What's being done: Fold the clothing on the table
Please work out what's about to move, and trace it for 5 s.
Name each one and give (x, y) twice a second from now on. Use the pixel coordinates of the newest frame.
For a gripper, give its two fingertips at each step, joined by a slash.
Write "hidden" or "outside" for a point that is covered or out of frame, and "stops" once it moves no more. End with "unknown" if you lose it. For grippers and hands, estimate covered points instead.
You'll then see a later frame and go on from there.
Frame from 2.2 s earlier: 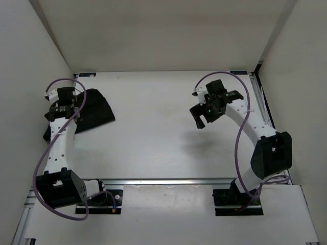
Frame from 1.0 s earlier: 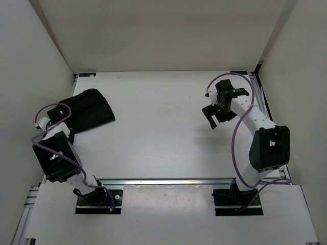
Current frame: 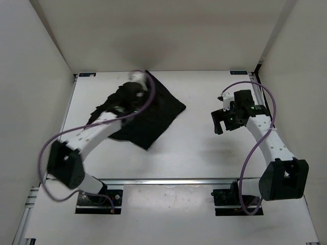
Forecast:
black pleated skirt: (138, 110) (138, 110) (138, 110) (138, 110) (137, 110) (134, 115) (127, 125) (125, 129) (138, 125) (159, 100) (175, 81)
robot's left gripper: (147, 104)/(163, 102) (135, 135)/(149, 131) (144, 143)/(154, 141) (140, 146)/(149, 143) (140, 145)/(141, 145) (129, 148)/(129, 148) (116, 162)/(116, 162) (120, 169)/(120, 169) (126, 165)/(126, 165) (143, 106)/(143, 106) (156, 86)/(156, 86)
robot's right gripper: (216, 131)/(231, 126) (201, 110)/(212, 107) (201, 111)/(210, 111) (199, 118)/(208, 117) (201, 118)/(210, 117) (198, 120)/(207, 118) (180, 130)/(187, 130) (165, 136)/(172, 136) (178, 132)/(178, 132) (200, 98)/(200, 98) (204, 79)/(204, 79)

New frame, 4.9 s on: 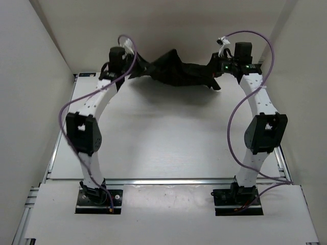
black pleated skirt: (176, 71) (171, 122) (171, 124) (174, 119) (178, 116) (178, 116) (178, 116) (178, 116) (178, 116) (178, 116) (180, 119)
robot's left gripper: (156, 68)/(156, 68) (143, 151)/(143, 151) (141, 149)/(141, 149) (128, 89)/(128, 80) (144, 97)/(157, 92) (140, 118)/(154, 118) (144, 107)/(158, 107) (147, 108)/(159, 108) (148, 109)/(160, 109) (154, 111)/(154, 111) (152, 113)/(152, 113)
robot's right gripper: (201, 72)/(201, 72) (207, 135)/(207, 135) (209, 144)/(209, 144) (216, 71)/(223, 73) (223, 105)/(233, 106) (207, 97)/(215, 92) (197, 95)/(204, 90) (192, 96)/(198, 93) (191, 98)/(198, 95) (195, 97)/(195, 97) (206, 96)/(206, 96)

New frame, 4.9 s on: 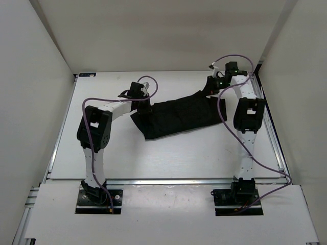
black pleated skirt: (179, 116) (182, 127) (182, 131) (180, 129) (184, 124) (188, 120) stops
robot's left gripper: (152, 112)/(152, 112) (152, 119)/(152, 119) (149, 122)/(149, 122) (145, 117)/(145, 117) (151, 110)/(151, 110) (150, 103)/(160, 100) (166, 84)/(169, 84) (165, 111)/(165, 111) (166, 89)/(168, 89) (151, 100)/(162, 101) (152, 100)/(162, 101)
robot's right gripper: (200, 96)/(200, 96) (213, 110)/(213, 110) (211, 118)/(211, 118) (208, 116)/(208, 116) (213, 112)/(213, 112) (218, 108)/(233, 109) (213, 103)/(213, 103) (196, 118)/(198, 118) (199, 112)/(209, 110) (211, 115)/(221, 113) (212, 115)/(219, 114)

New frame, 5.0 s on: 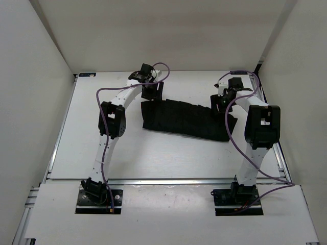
black pleated skirt: (187, 119) (187, 119) (187, 120) (187, 123) (187, 125) (187, 127) (194, 117) (197, 113) stops
robot's left gripper: (152, 100)/(162, 101) (154, 99)/(164, 101) (153, 103)/(161, 104) (164, 105)/(164, 105) (155, 109)/(155, 109) (152, 104)/(152, 104) (153, 91)/(166, 90) (156, 80)/(170, 82) (160, 82)/(173, 85) (161, 85)/(173, 87) (166, 85)/(176, 86)
robot's right gripper: (211, 115)/(219, 114) (214, 112)/(214, 112) (213, 112)/(213, 112) (216, 112)/(216, 112) (221, 126)/(221, 126) (221, 122)/(221, 122) (227, 113)/(240, 118) (217, 110)/(229, 111) (212, 115)/(223, 116) (217, 112)/(229, 114) (216, 115)/(228, 117)

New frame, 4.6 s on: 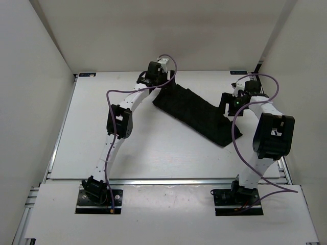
black pleated skirt: (197, 113) (196, 114) (195, 114) (191, 118) (186, 122) stops
robot's left gripper: (163, 84)/(175, 85) (169, 86)/(174, 87) (166, 93)/(166, 93) (160, 103)/(160, 103) (148, 120)/(155, 121) (141, 103)/(152, 104) (138, 114)/(144, 114) (141, 116)/(144, 116) (145, 117)/(146, 117) stops
robot's right gripper: (216, 113)/(228, 115) (217, 115)/(229, 117) (219, 117)/(231, 119) (219, 121)/(231, 123) (217, 124)/(229, 126) (207, 109)/(217, 108) (199, 107)/(209, 106) (196, 109)/(205, 109) (198, 105)/(208, 105) (196, 108)/(204, 108) (201, 110)/(201, 110)

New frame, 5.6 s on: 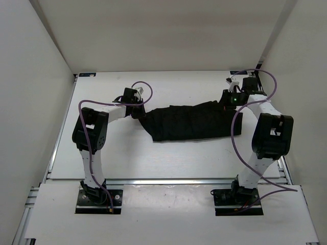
robot's left gripper: (147, 117)/(147, 117) (146, 117)/(146, 117) (146, 117)/(146, 117) (146, 96)/(148, 96) (178, 112)/(178, 112) (177, 119)/(177, 119) (188, 95)/(188, 95) (176, 108)/(176, 108) (175, 112)/(175, 112) (172, 104)/(172, 104) (162, 110)/(162, 110)
robot's right gripper: (215, 109)/(215, 109) (223, 112)/(223, 112) (220, 114)/(228, 116) (223, 109)/(223, 109) (215, 122)/(215, 122) (219, 128)/(219, 128) (210, 111)/(210, 111) (190, 124)/(190, 124) (188, 127)/(188, 127) (187, 107)/(187, 107) (186, 117)/(186, 117)

